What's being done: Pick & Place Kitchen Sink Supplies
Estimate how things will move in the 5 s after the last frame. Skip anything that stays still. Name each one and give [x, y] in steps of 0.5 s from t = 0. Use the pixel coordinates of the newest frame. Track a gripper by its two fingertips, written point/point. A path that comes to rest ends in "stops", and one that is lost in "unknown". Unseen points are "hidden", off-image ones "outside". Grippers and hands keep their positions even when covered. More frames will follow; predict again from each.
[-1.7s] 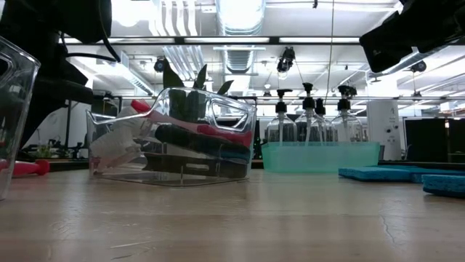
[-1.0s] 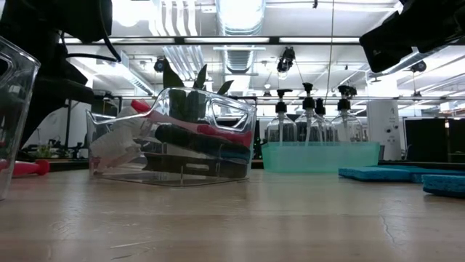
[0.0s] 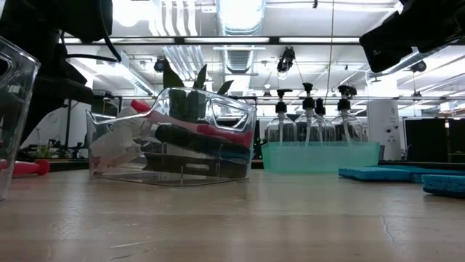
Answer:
red dish brush with red bristles: [15, 168] [15, 168] [15, 168] [15, 168] [15, 168] [15, 168] [13, 169] [17, 158] [58, 105] [102, 57] [164, 65]
robot's left gripper: outside/[18, 146] outside/[18, 146] outside/[21, 146] [1, 143]/[31, 148] outside outside outside outside [15, 99]/[19, 101] [132, 58]/[134, 58] [177, 65]/[177, 66]

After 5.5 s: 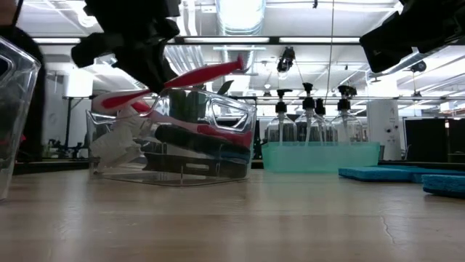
red dish brush with red bristles: [166, 87] [153, 102] [152, 108] [153, 110] [141, 117] stops
clear plastic bin of brushes: [171, 140] [165, 140] [158, 140] [162, 140] [166, 141] stops
robot's left gripper: [170, 90]/[169, 91] [151, 108]/[148, 110] [159, 106]/[156, 108] [170, 92]/[168, 100] [180, 76]/[179, 85] [182, 53]/[190, 51] [162, 40]/[162, 39] [132, 22]/[132, 22] [104, 26]/[104, 26] [87, 32]/[87, 32] [87, 38]/[87, 38]
robot's right gripper: [362, 43]/[361, 43] [362, 43]/[361, 43] [362, 43]/[362, 43] [362, 43]/[362, 43] [362, 43]/[362, 43] [362, 43]/[362, 43] [361, 43]/[361, 43] [362, 43]/[362, 43] [361, 40]/[361, 40] [356, 17]/[356, 17] [356, 17]/[356, 17]

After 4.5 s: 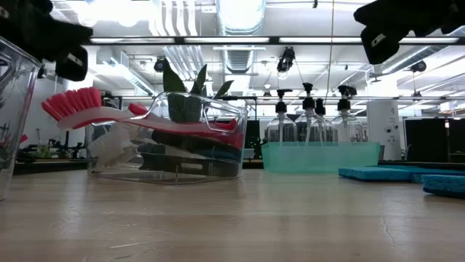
blue sponge: [452, 186] [452, 186] [452, 186] [452, 186] [449, 186] [436, 172] [391, 100] [322, 46] [311, 30] [301, 15] hidden
robot's left gripper: [87, 32]/[87, 32] [87, 38]/[87, 38] [89, 30]/[89, 30] [102, 0]/outside outside outside outside outside [254, 2]/outside [258, 1]/outside outside
robot's right gripper: [356, 17]/[356, 17] [356, 17]/[356, 17] [453, 65]/[441, 83] outside outside [463, 178]/[463, 178] [373, 89]/[373, 89] [326, 32]/[326, 32] [313, 9]/[313, 9] outside outside

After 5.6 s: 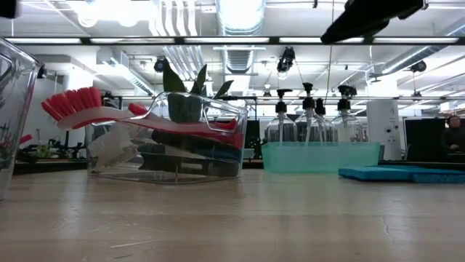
blue sponge: [374, 174] [374, 174] [374, 174] [375, 174] [380, 174] [369, 147] [353, 100] [325, 18] [302, 1] hidden hidden
robot's right gripper: [327, 36]/[322, 43] [320, 67]/[318, 70] [325, 117]/[324, 115] [364, 161]/[357, 158] [379, 179]/[374, 175] [368, 176]/[368, 176] [361, 75]/[361, 75] outside outside outside outside

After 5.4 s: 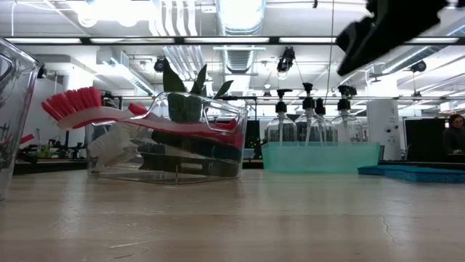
blue sponge: [429, 175] [429, 175] [429, 175] [429, 175] [429, 175] [403, 142] [357, 39] [308, 1] hidden hidden hidden
robot's right gripper: [353, 66]/[340, 74] [365, 122]/[360, 120] [399, 155]/[392, 147] [434, 178]/[423, 170] [436, 188]/[430, 182] [407, 133]/[407, 133] outside outside outside outside [352, 16]/[335, 30]

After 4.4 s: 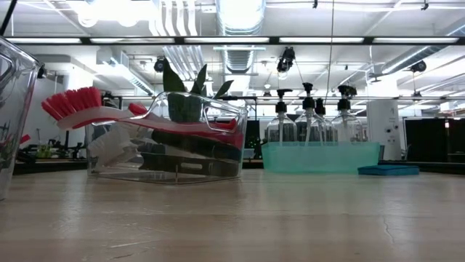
blue sponge: [389, 170] [389, 170] [389, 170] [389, 170] [389, 170] [389, 170] [383, 169] [359, 113] [328, 20] hidden hidden
robot's right gripper: outside outside/[336, 6] [347, 89]/[343, 86] [352, 137]/[358, 132] [371, 163]/[378, 157] [381, 176]/[387, 170] [388, 176]/[388, 176] [375, 127]/[375, 127] outside outside outside

